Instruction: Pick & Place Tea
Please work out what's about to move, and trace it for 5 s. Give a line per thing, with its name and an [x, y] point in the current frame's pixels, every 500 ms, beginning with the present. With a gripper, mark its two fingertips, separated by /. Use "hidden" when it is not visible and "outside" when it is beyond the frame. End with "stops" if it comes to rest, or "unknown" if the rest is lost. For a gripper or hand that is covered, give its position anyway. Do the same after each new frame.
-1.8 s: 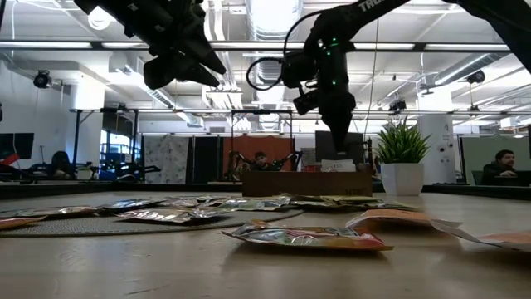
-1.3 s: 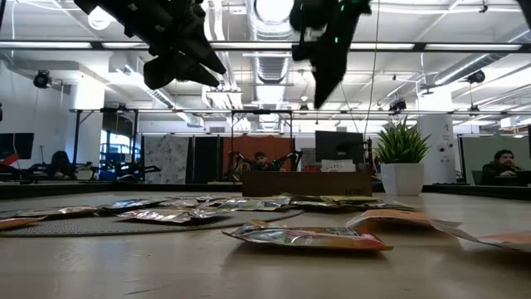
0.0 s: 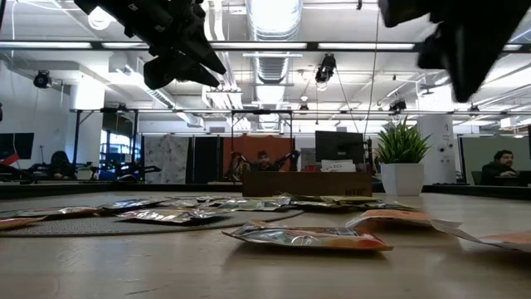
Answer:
white and orange tea packet: [504, 238] [504, 238] [504, 238] [504, 238] [507, 238] [519, 235] [525, 236] [489, 218] [401, 185] [415, 208] [414, 208]
robot's left gripper: [217, 83]/[223, 73] [215, 85]/[222, 75] [214, 87]/[221, 76] [210, 91]/[216, 81] [208, 93]/[214, 84] [205, 96]/[211, 87] [205, 96]/[211, 87] [205, 96]/[211, 87] [206, 95]/[212, 85] [207, 93]/[214, 84] [216, 85]/[223, 74]
robot's right gripper: [474, 92]/[467, 100] outside outside outside outside/[498, 195] outside outside [501, 193]/[501, 193] [397, 37]/[397, 37] [393, 73]/[393, 73] [451, 158]/[471, 165]

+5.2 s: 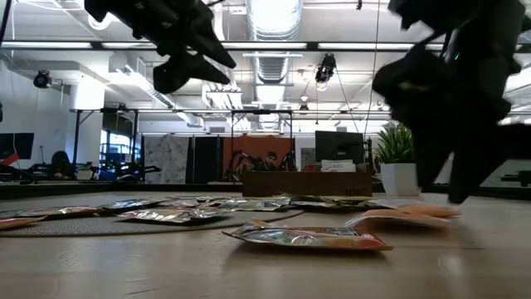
white and orange tea packet: [414, 208] [409, 207] [404, 206] [395, 208] [381, 212] [380, 209] [381, 195] [373, 175] [340, 111] [343, 126] [340, 141]
white and orange tea packet: [402, 219] [402, 219] [402, 219] [403, 219] [407, 219] [414, 219] [415, 221] [421, 224] stops
robot's left gripper: [227, 81]/[233, 68] [234, 115]/[241, 104] [285, 105]/[292, 90] [305, 161]/[312, 143] [351, 192]/[360, 177] [345, 209]/[354, 195] [349, 206]/[358, 193] [341, 134]/[350, 118] [280, 26]/[286, 12] [228, 17]/[232, 0] [219, 36]/[224, 22]
robot's right gripper: [425, 190]/[454, 204] [411, 186]/[436, 200] [400, 193]/[426, 210] [391, 193]/[416, 211] [374, 192]/[400, 214] [367, 187]/[393, 210] [369, 187]/[378, 197] [383, 173]/[383, 173] [339, 102]/[339, 102] [345, 120]/[345, 120] [345, 135]/[345, 135]

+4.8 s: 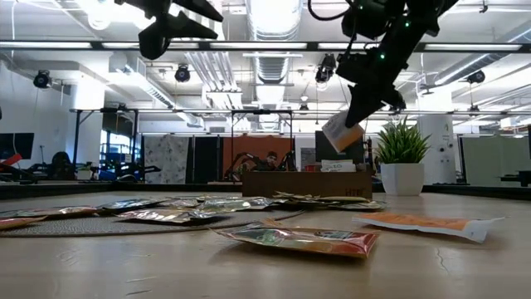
white and orange tea packet: [343, 131] [337, 155] [329, 154] [334, 172] [328, 170] [330, 169] [332, 174] stops
wooden tea box: [307, 184] [307, 184] [307, 184] [299, 184] stops
robot's left gripper: [216, 35]/[222, 20] [216, 42]/[222, 30] [216, 43]/[222, 30] [216, 43]/[222, 30] [215, 44]/[221, 33] [214, 45]/[221, 34] [214, 45]/[221, 34] [214, 47]/[221, 36] [186, 89]/[193, 83] [156, 110]/[163, 103] [178, 89]/[181, 79]
robot's right gripper: [347, 128]/[347, 128] [341, 154]/[341, 154] [332, 152]/[332, 152] [336, 170]/[337, 170] [329, 161]/[333, 160] [339, 171]/[340, 170] [339, 148]/[338, 145] [328, 153]/[328, 152] [322, 147]/[321, 148] [332, 133]/[332, 137] [435, 123]/[440, 131]

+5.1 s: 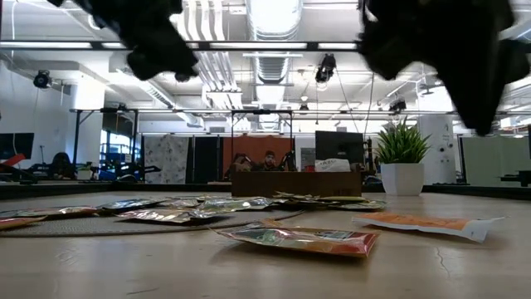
white and orange tea packet: [425, 224] [425, 224] [425, 224] [425, 224] [428, 224] [398, 220] [368, 217] [359, 218] [362, 209] [363, 196] [343, 169]
robot's left gripper: [196, 74]/[197, 63] [256, 106]/[250, 98] [320, 119]/[315, 109] [357, 182]/[355, 179] [358, 209]/[354, 206] [368, 199]/[366, 194] [365, 202]/[364, 194] [317, 166]/[314, 161] [304, 218]/[297, 213] [315, 215]/[312, 212] [308, 124]/[313, 118]
robot's right gripper: [478, 125]/[487, 132] [480, 130]/[511, 140] [500, 169]/outside [478, 198]/outside [440, 203]/[502, 236] [396, 188]/[440, 218] [372, 180]/[403, 204] [388, 192]/[405, 204] [373, 191]/[399, 209] [363, 189]/[377, 200] [347, 155]/[347, 155]

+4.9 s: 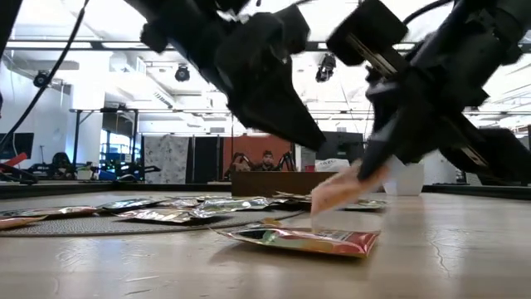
white and orange tea packet: [350, 188] [314, 96] [299, 65] [295, 59] [294, 59] [296, 60] [303, 59] [309, 42] [309, 47] [309, 51] [325, 87]
robot's left gripper: [315, 144]/[319, 139] [281, 77]/[288, 77] [283, 57]/[290, 61] [285, 58]/[291, 64] [286, 58]/[289, 61] [284, 68]/[284, 68] [295, 52]/[295, 51] [300, 42]/[300, 42] [297, 46]/[297, 45] [296, 61]/[297, 58] [273, 86]/[278, 76]
robot's right gripper: [360, 179]/[361, 179] [325, 88]/[325, 88] [306, 61]/[306, 61] [296, 49]/[296, 49] [296, 52]/[296, 52] [295, 42]/[304, 60] [322, 8]/[326, 27] [323, 9]/[323, 20] [312, 31]/[314, 39] [313, 40]/[313, 40] [339, 78]/[339, 78]

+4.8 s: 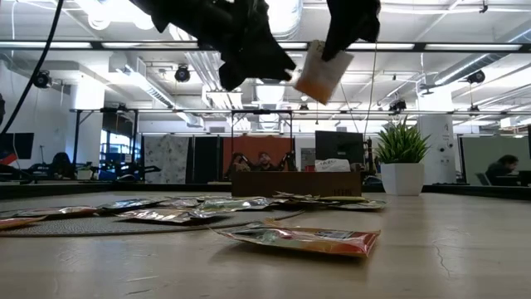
white and orange tea packet: [324, 72] [328, 109] [332, 143] [336, 161] [335, 163] [337, 165] [339, 166] [340, 169] [343, 175] stops
wooden tea box: [296, 184] [296, 184] [298, 184] [301, 184] [296, 184] [299, 184] [301, 184] [304, 184] [309, 184] stops
robot's left gripper: [288, 77]/[292, 68] [245, 70]/[247, 59] [205, 63]/[205, 50] [195, 65]/[194, 52] [192, 73]/[191, 60] [199, 68]/[202, 57] [200, 64]/[204, 53] [200, 63]/[204, 52] [199, 66]/[203, 54] [203, 47]/[207, 36] [190, 65]/[194, 54]
robot's right gripper: [326, 62]/[326, 62] [339, 107]/[339, 107] [327, 133]/[327, 133] [329, 155]/[329, 155] [336, 158]/[336, 158] [333, 155]/[332, 155] [335, 133]/[333, 133] [334, 157]/[332, 158] [341, 162]/[341, 164] [323, 103]/[323, 107] [325, 99]/[324, 105]

